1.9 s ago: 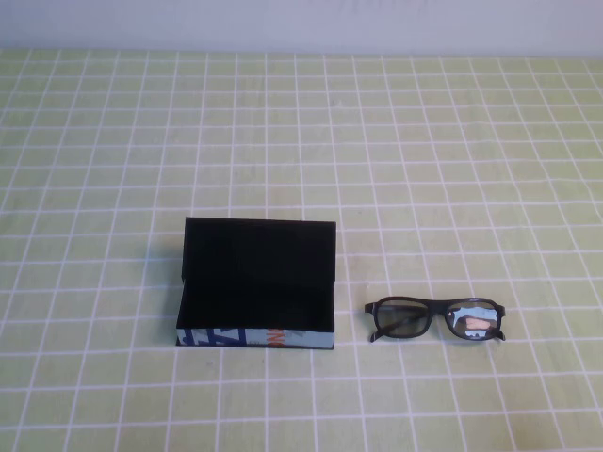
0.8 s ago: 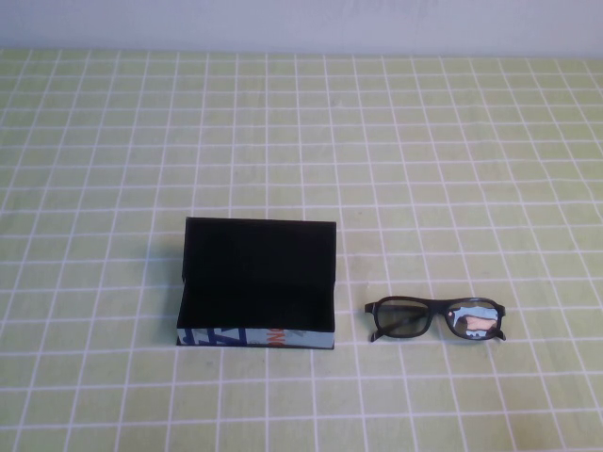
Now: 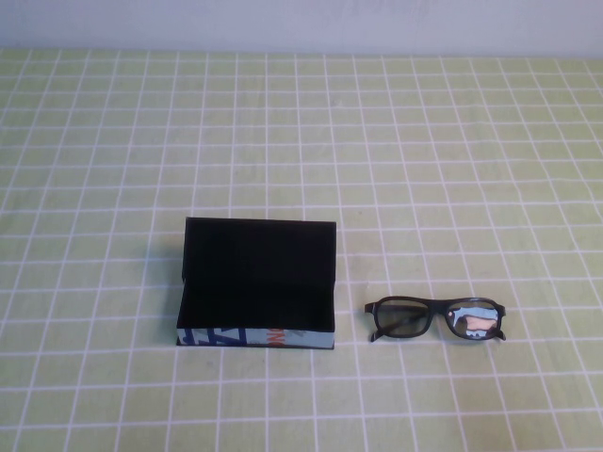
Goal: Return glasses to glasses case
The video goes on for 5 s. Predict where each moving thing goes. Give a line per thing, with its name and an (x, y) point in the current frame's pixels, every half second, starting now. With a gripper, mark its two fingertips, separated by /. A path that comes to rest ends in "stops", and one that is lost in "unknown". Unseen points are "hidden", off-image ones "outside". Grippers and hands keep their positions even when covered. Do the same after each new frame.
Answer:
black-framed glasses: (435, 318) (435, 318) (435, 318) (435, 318) (435, 318) (435, 316) (434, 313) (435, 311) (435, 310) (435, 308) (442, 307)
robot's right gripper: outside (569, 378)/(569, 378) (511, 360)/(511, 360) (408, 347)/(408, 347) (457, 314)/(457, 288) (438, 316)/(434, 281) (439, 314)/(436, 280) (438, 313)/(435, 281) (440, 320)/(436, 289) (440, 318)/(437, 293) (441, 315)/(440, 308)

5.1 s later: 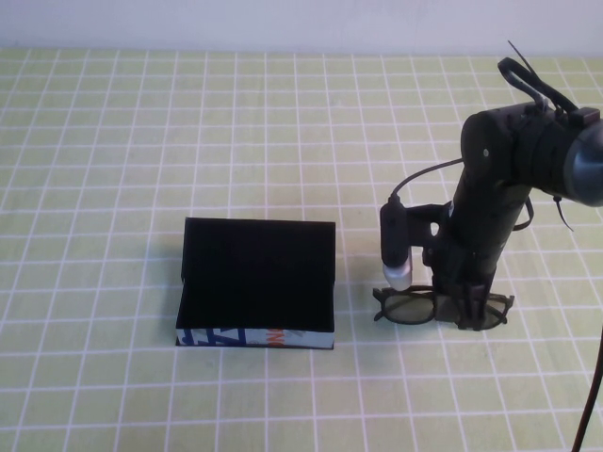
black-framed glasses: (444, 307) (381, 304) (319, 300) (267, 299) (261, 305) (259, 310) stops
robot's right gripper: (442, 316)/(441, 310) (363, 283)/(363, 277) (260, 295)/(260, 289) (263, 305)/(263, 299) (251, 318)/(251, 312) (257, 316)/(257, 310) (258, 319)/(259, 313) (259, 317)/(260, 293) (297, 234)/(297, 231) (328, 200)/(328, 200) (334, 194)/(334, 194)

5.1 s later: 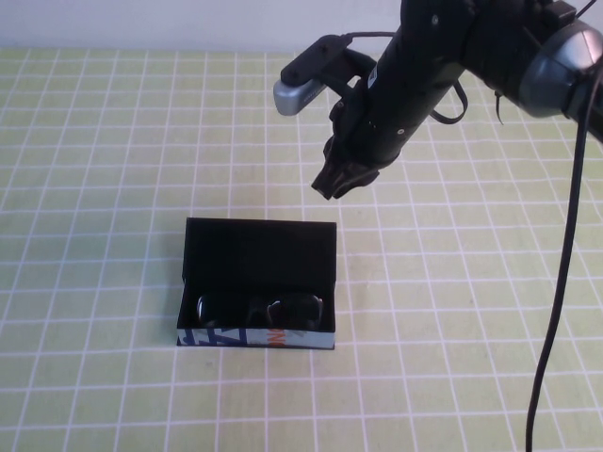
black glasses case: (257, 283) (257, 283) (257, 283) (257, 283) (258, 283) (259, 285) (258, 297) (254, 314) stops
robot's left gripper: outside (51, 377)/(51, 377) (202, 358)/(202, 358) (219, 345)/(219, 345) (215, 344)/(215, 344) (214, 343)/(214, 343) (213, 341)/(213, 341) (204, 336)/(204, 336) (144, 312)/(144, 312) outside outside
robot's right gripper: (332, 190)/(332, 190) (340, 177)/(340, 177) (339, 174)/(339, 174) (337, 164)/(337, 164) (321, 198)/(321, 198) (316, 237)/(316, 237) (306, 236)/(306, 236) (275, 299)/(275, 299) (279, 334)/(279, 334) (285, 281)/(285, 281) (390, 298)/(390, 298)

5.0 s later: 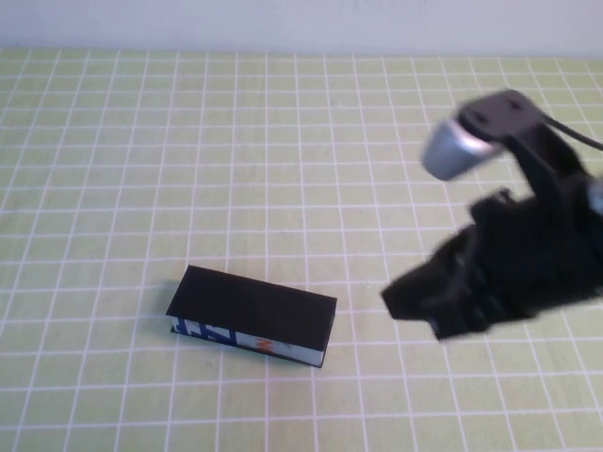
robot's right gripper: (390, 298)/(390, 298) (493, 376)/(493, 376) (523, 363)/(523, 363) outside outside outside outside outside outside outside outside

